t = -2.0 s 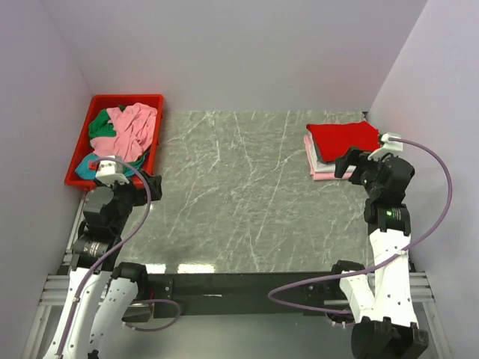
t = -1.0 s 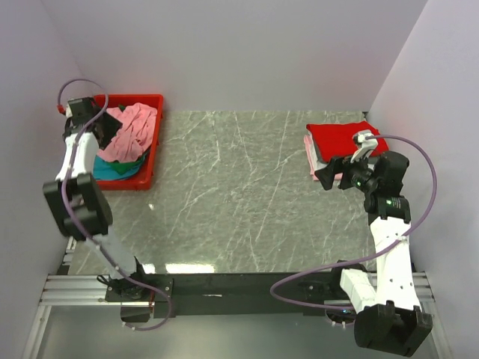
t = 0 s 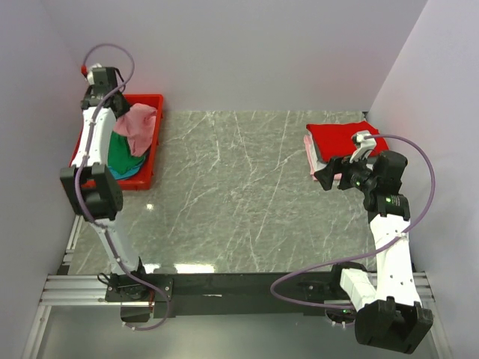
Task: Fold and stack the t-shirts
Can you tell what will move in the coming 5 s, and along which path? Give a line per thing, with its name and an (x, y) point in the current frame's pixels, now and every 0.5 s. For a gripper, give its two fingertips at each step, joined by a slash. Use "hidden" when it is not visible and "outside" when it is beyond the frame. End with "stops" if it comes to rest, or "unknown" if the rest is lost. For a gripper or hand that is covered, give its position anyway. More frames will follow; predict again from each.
pink t-shirt: (135, 126) (133, 107) (172, 112) (212, 117) (246, 136) (249, 186) (245, 201) stops
robot's left gripper: (121, 112)/(122, 111) (125, 77)/(126, 77) (146, 42)/(147, 42) (197, 52)/(198, 53) (239, 90)/(240, 90) (220, 146)/(236, 152) (188, 169)/(208, 177) (196, 184)/(214, 189) (204, 187)/(214, 180) (208, 182)/(214, 179) (212, 180)/(212, 180)
robot's right gripper: (316, 172)/(336, 167) (316, 173)/(336, 167) (316, 173)/(337, 168) (316, 173)/(337, 168) (317, 173)/(337, 168) (317, 173)/(338, 168) (305, 189)/(320, 178) (287, 204)/(296, 192) stops

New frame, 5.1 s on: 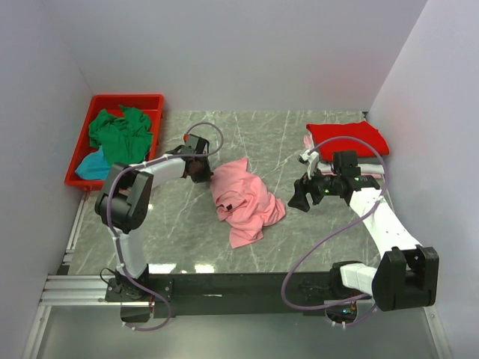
pink t-shirt: (245, 201) (243, 199) (235, 200) (227, 203) (226, 203) (226, 203) (226, 203) (226, 203) (225, 202) (219, 218) (211, 237)
robot's left gripper: (211, 179)/(211, 179) (207, 163)/(207, 163) (166, 151)/(166, 151) (164, 173)/(164, 173) (164, 173)/(164, 173) (164, 172)/(164, 172) (165, 172)/(165, 172) (166, 171)/(166, 171) (166, 170)/(166, 170) (166, 172)/(166, 172) (166, 182)/(166, 182)
robot's right gripper: (288, 203)/(298, 191) (279, 203)/(288, 192) (268, 180)/(276, 171) (243, 180)/(251, 171) (246, 187)/(251, 181) (246, 214)/(246, 201) (242, 255)/(237, 244) (235, 247)/(234, 245) (223, 262)/(223, 262) (218, 308)/(210, 301) (231, 191)/(236, 179)

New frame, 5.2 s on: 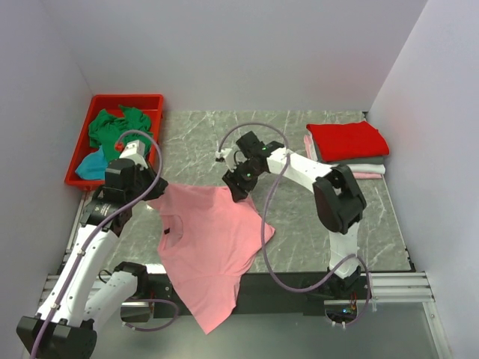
pink t-shirt: (209, 243) (228, 199) (248, 154) (254, 154) (252, 185) (251, 200) (251, 200) (251, 200) (252, 196) (255, 190) (253, 179)
robot's left gripper: (167, 182)/(167, 182) (168, 167)/(168, 167) (159, 101)/(159, 101) (198, 223)/(198, 223) (195, 229)/(195, 229) (193, 229)/(193, 229) (193, 229)/(193, 229) (192, 229)/(192, 229) (192, 229)/(192, 229) (189, 221)/(189, 221) (164, 167)/(164, 167)
robot's right gripper: (234, 201)/(239, 192) (242, 179)/(242, 179) (286, 106)/(286, 106) (288, 231)/(290, 214) (275, 195)/(280, 185) (280, 176)/(285, 167) (296, 167)/(293, 156) (295, 166)/(292, 159) (295, 168)/(293, 163) (295, 158)/(295, 158) (316, 124)/(316, 124)

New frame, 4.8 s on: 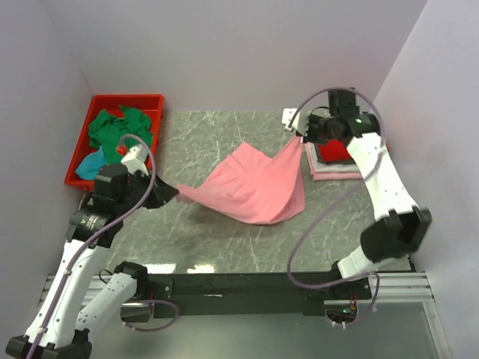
pink t-shirt: (256, 185) (252, 172) (252, 180) (248, 219) (241, 224) (241, 224) (241, 225) (242, 228) (243, 235) stops
robot's left gripper: (178, 191)/(178, 191) (119, 120)/(119, 120) (69, 107)/(69, 107) (184, 167)/(184, 167) (165, 140)/(185, 132) (173, 228)/(191, 217) (167, 233)/(179, 226) (179, 233)/(179, 233) (175, 241)/(189, 233) (177, 186)/(191, 183) (169, 185)/(182, 184)
robot's right gripper: (305, 135)/(305, 135) (368, 79)/(368, 79) (431, 77)/(431, 77) (314, 149)/(314, 149) (302, 148)/(311, 138) (329, 215)/(337, 207) (322, 220)/(330, 215) (331, 228)/(331, 228) (340, 233)/(346, 227) (324, 197)/(331, 193) (320, 197)/(327, 194)

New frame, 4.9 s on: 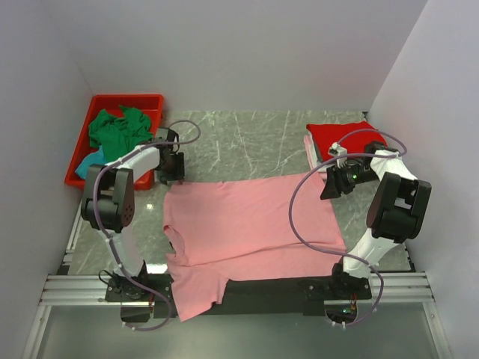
pink t-shirt: (243, 235) (243, 234) (246, 234) (250, 236) (250, 236) (250, 236) (250, 236) (245, 230) (241, 225) stops
robot's left gripper: (168, 184)/(182, 183) (182, 184)/(182, 184) (217, 207)/(223, 209) (204, 187)/(221, 190) (216, 191)/(229, 194) (220, 194)/(226, 196) (223, 194)/(223, 194) (213, 152)/(213, 152) (195, 127)/(206, 136) (190, 135)/(203, 140) (203, 167)/(209, 168)

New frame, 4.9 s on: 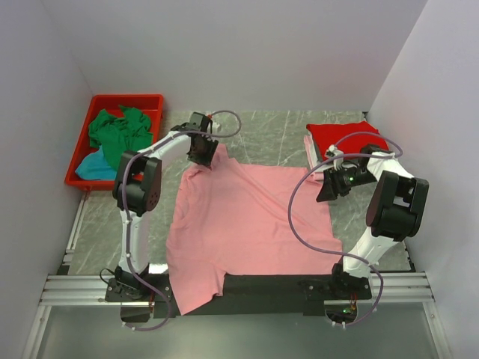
robot's left gripper: (202, 163)/(210, 166) (195, 166)/(195, 166) (174, 149)/(184, 145) (179, 156)/(187, 153) (190, 155)/(190, 155) (190, 129)/(191, 129) (177, 127)/(191, 124) (201, 163)/(206, 162) (200, 181)/(206, 180) (187, 161)/(198, 158) (173, 146)/(184, 143)
robot's right gripper: (316, 200)/(323, 197) (316, 200)/(322, 197) (310, 203)/(316, 199) (305, 202)/(311, 198) (305, 202)/(311, 198) (306, 201)/(312, 197) (313, 191)/(320, 187) (315, 186)/(324, 182) (305, 184)/(315, 177) (296, 179)/(306, 170) (296, 183)/(305, 174)

